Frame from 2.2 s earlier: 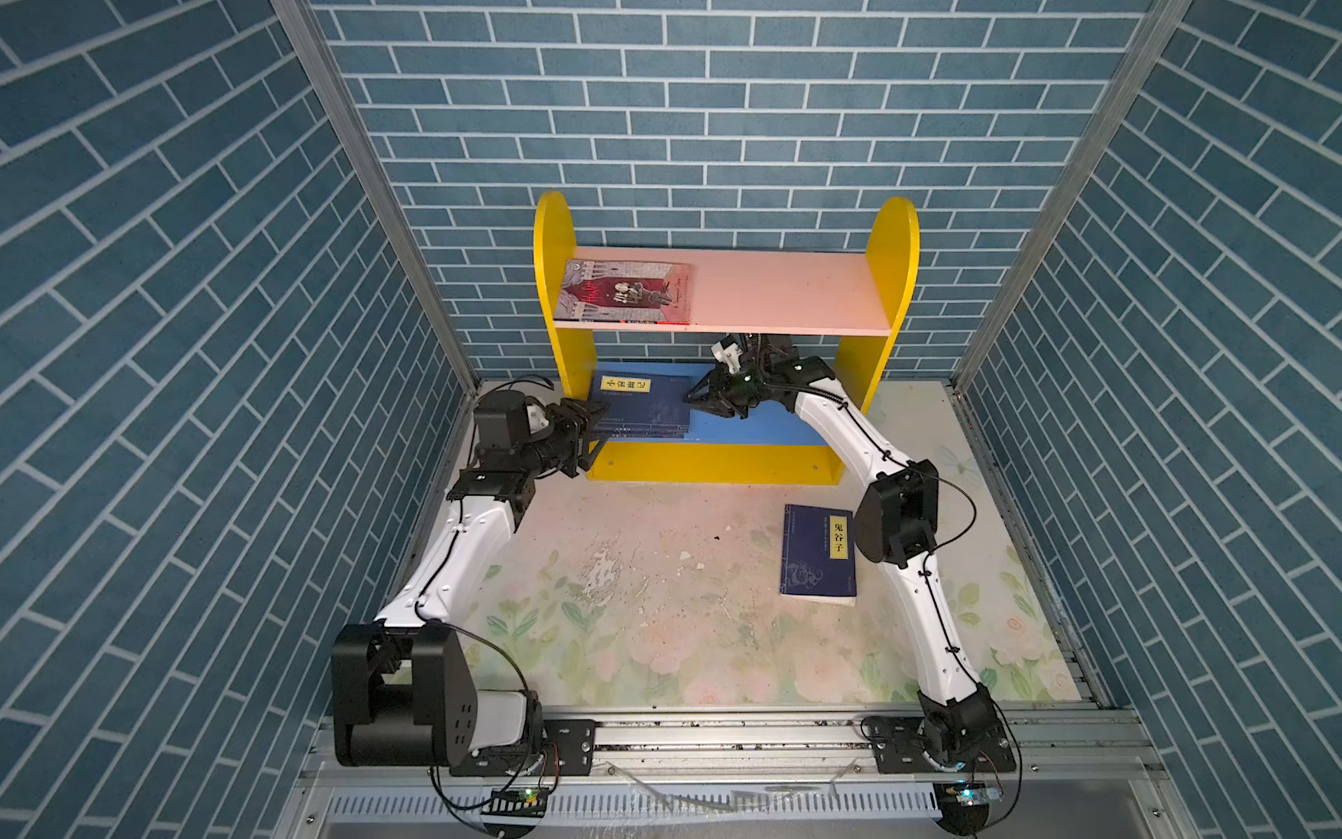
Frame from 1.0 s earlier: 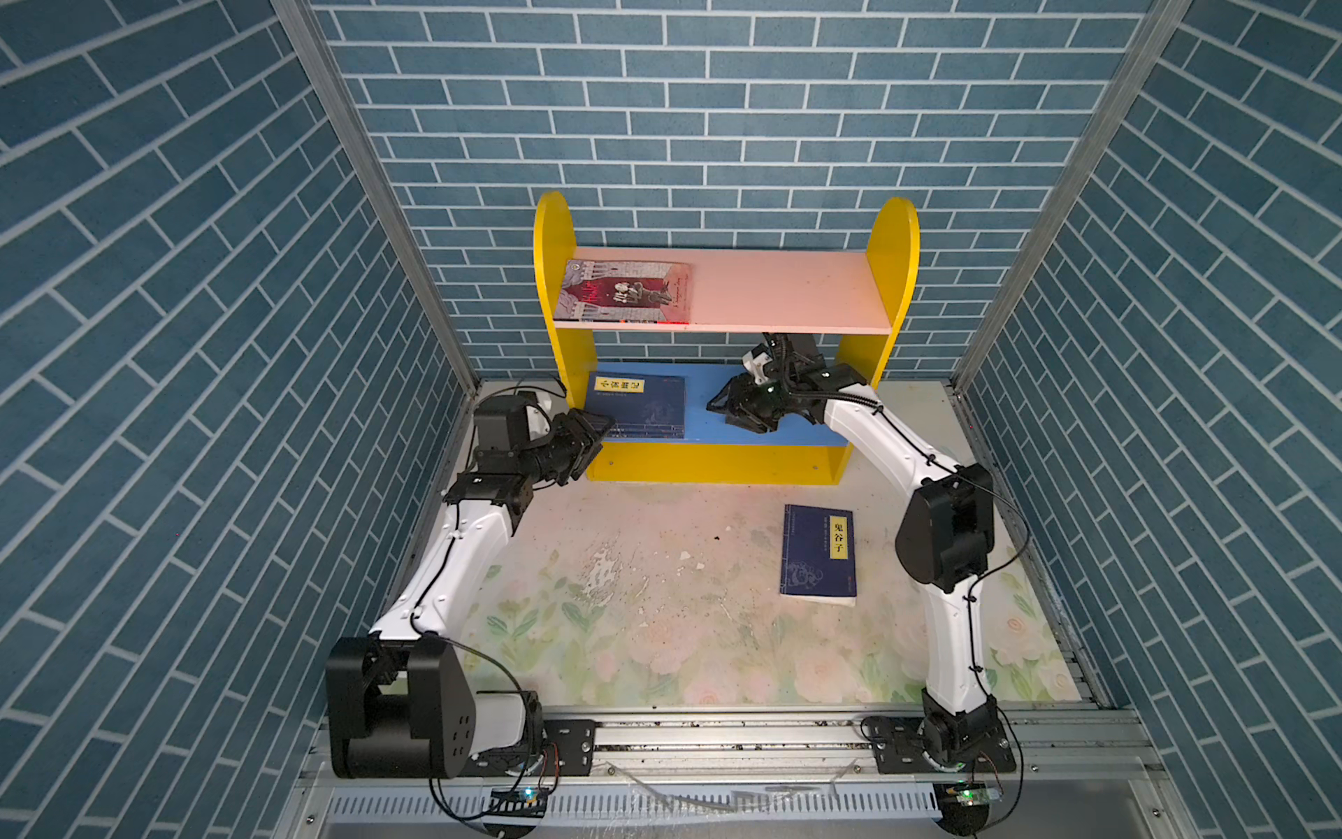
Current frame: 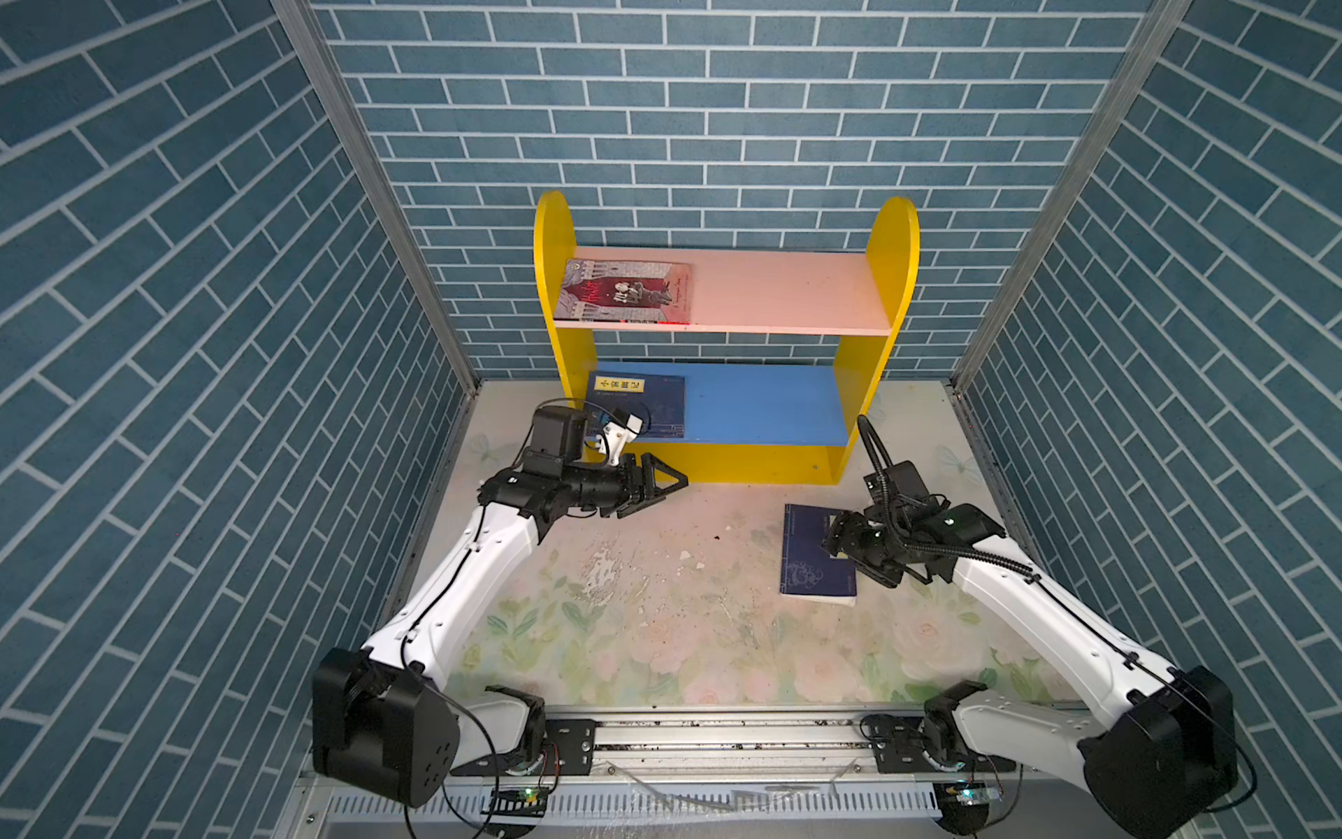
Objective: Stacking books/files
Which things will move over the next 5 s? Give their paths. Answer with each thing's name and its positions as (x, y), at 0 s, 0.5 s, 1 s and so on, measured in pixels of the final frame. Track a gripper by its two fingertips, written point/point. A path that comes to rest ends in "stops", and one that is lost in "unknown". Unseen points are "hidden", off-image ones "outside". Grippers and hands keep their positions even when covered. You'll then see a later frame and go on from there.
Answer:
dark blue book with yellow label: (818, 552) (818, 552) (811, 551) (787, 552) (726, 563) (713, 566) (712, 565) (711, 563) stops
robot's left gripper: (667, 494)/(687, 481) (667, 516)/(697, 505) (667, 524)/(696, 511) (665, 536)/(695, 518) (649, 576)/(681, 553) (658, 578)/(689, 560) (675, 570)/(702, 553) (679, 559)/(704, 543) (669, 574)/(697, 555) (676, 571)/(700, 549) (681, 562)/(689, 555)
robot's right gripper: (824, 543)/(860, 565) (843, 531)/(874, 557) (826, 527)/(856, 550) (791, 525)/(820, 542) (723, 549)/(751, 560) (721, 557)/(751, 568) (721, 568)/(751, 580) (717, 569)/(746, 582) (711, 567)/(740, 580) stops

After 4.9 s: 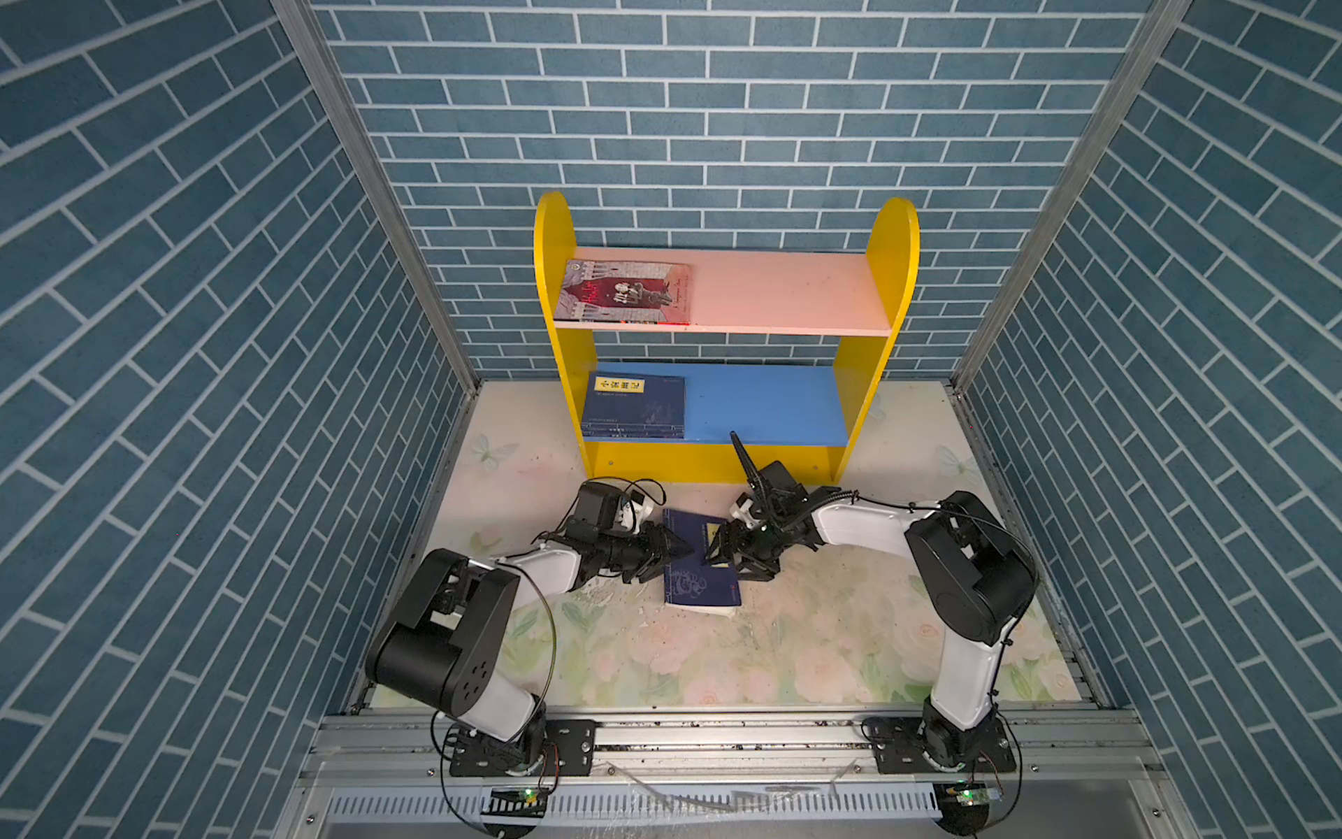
dark blue book with yellow label: (702, 560) (702, 551) (699, 535) (685, 478) (673, 439) (671, 432) (667, 433) (659, 432) (665, 419) (670, 409) (668, 404)
robot's left gripper: (680, 563)/(693, 551) (679, 566)/(681, 564) (680, 540)/(682, 540) (665, 475)/(667, 473) (657, 447)/(659, 444) (656, 443)/(657, 440) (650, 442)/(651, 439) (644, 446)/(645, 443) (643, 455)/(650, 436) (629, 458)/(636, 436) (627, 450)/(635, 428)
robot's right gripper: (704, 565)/(731, 579) (730, 564)/(762, 578) (771, 536)/(803, 555) (753, 513)/(777, 535) (693, 500)/(713, 522) (676, 474)/(691, 497) (674, 453)/(679, 467) (683, 451)/(683, 453) (693, 435)/(693, 438) (702, 415)/(703, 418) (697, 405)/(698, 409)

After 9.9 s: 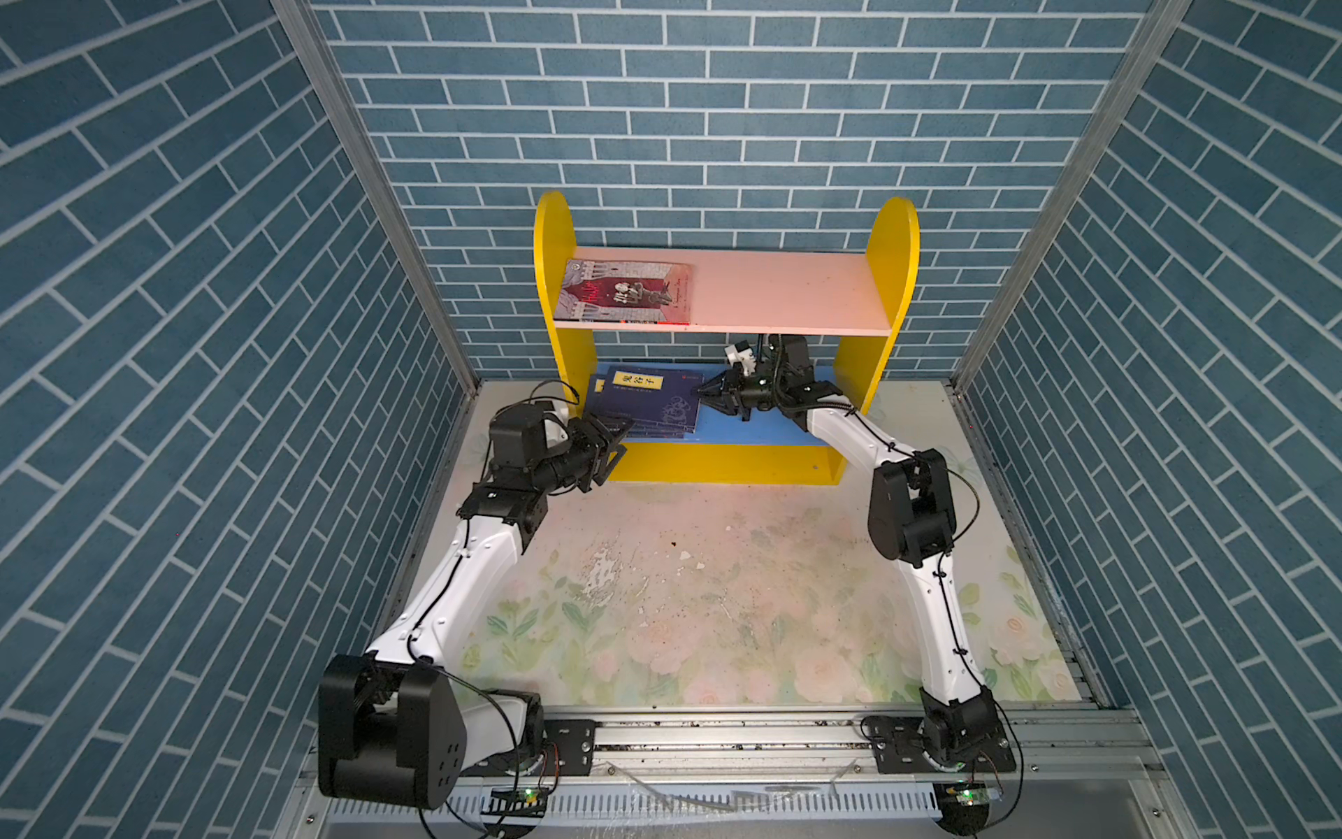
robot's left gripper: (625, 446)/(632, 421) (623, 445)/(631, 421) (620, 445)/(627, 419) (588, 411)/(593, 384) (588, 411)/(592, 383) (589, 409)/(592, 381) (589, 407)/(592, 379) (589, 406)/(595, 381) (584, 395)/(602, 379) (564, 410)/(599, 408) (534, 420)/(584, 420)
robot's right gripper: (690, 393)/(692, 397) (686, 385)/(687, 386) (690, 390)/(691, 392) (692, 389)/(692, 391) (682, 390)/(683, 392) (678, 385)/(679, 387) (676, 386)/(677, 388) (678, 379)/(685, 389) (702, 374)/(710, 384) (717, 393)/(726, 402) (728, 428)/(737, 437)

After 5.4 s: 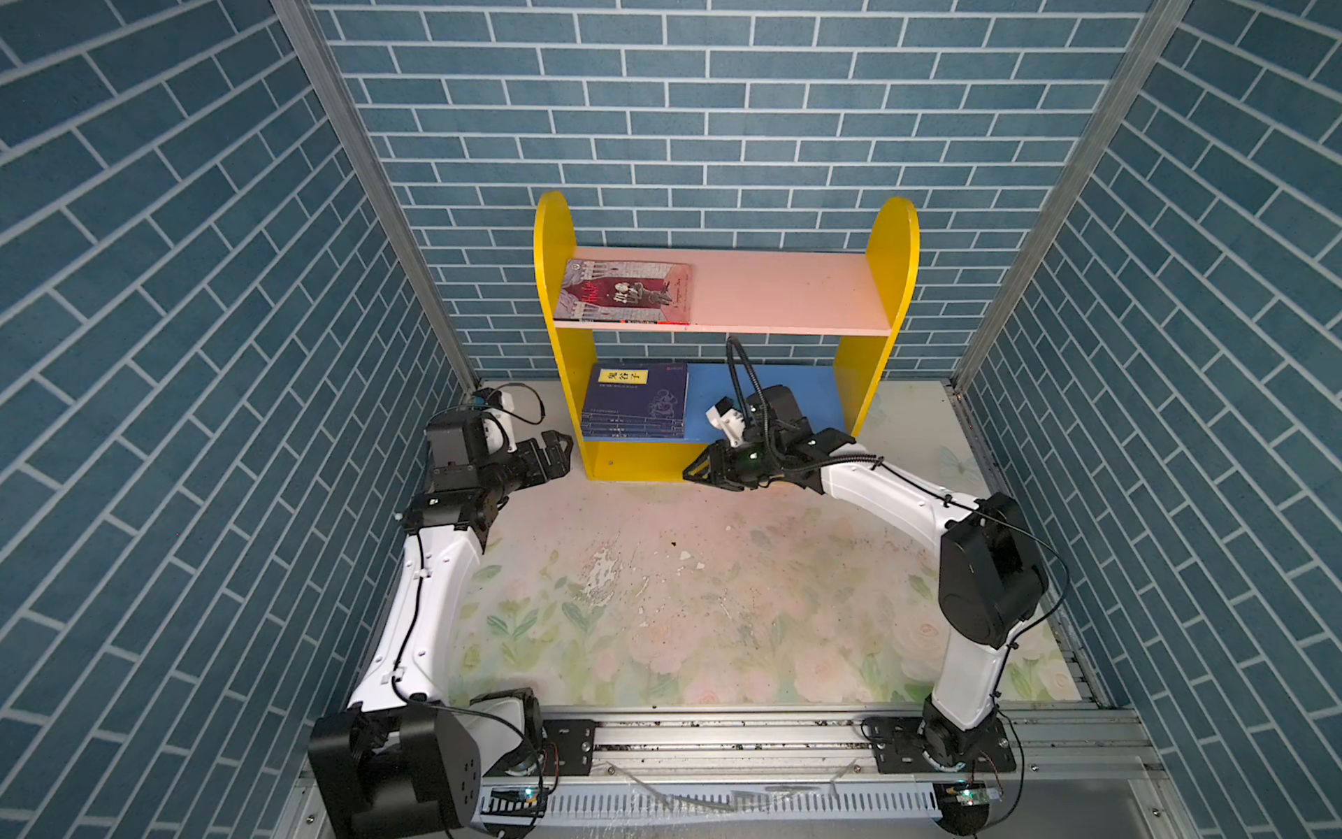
robot's left gripper: (524, 453)/(571, 440) (525, 435)/(566, 417) (532, 432)/(569, 412) (528, 428)/(564, 408) (528, 424)/(563, 404) (525, 429)/(566, 417) (511, 491)/(557, 477) (516, 497)/(562, 489) (522, 496)/(568, 495) (527, 501)/(575, 504) (532, 489)/(580, 494)
robot's right gripper: (685, 474)/(695, 477) (634, 450)/(640, 452) (623, 432)/(629, 434) (631, 439)/(639, 441) (681, 428)/(692, 434) (704, 452)/(716, 460) (754, 485)/(797, 482) (869, 484)/(926, 488) (907, 509)/(962, 521) (907, 508)/(957, 518) (900, 487)/(948, 493)

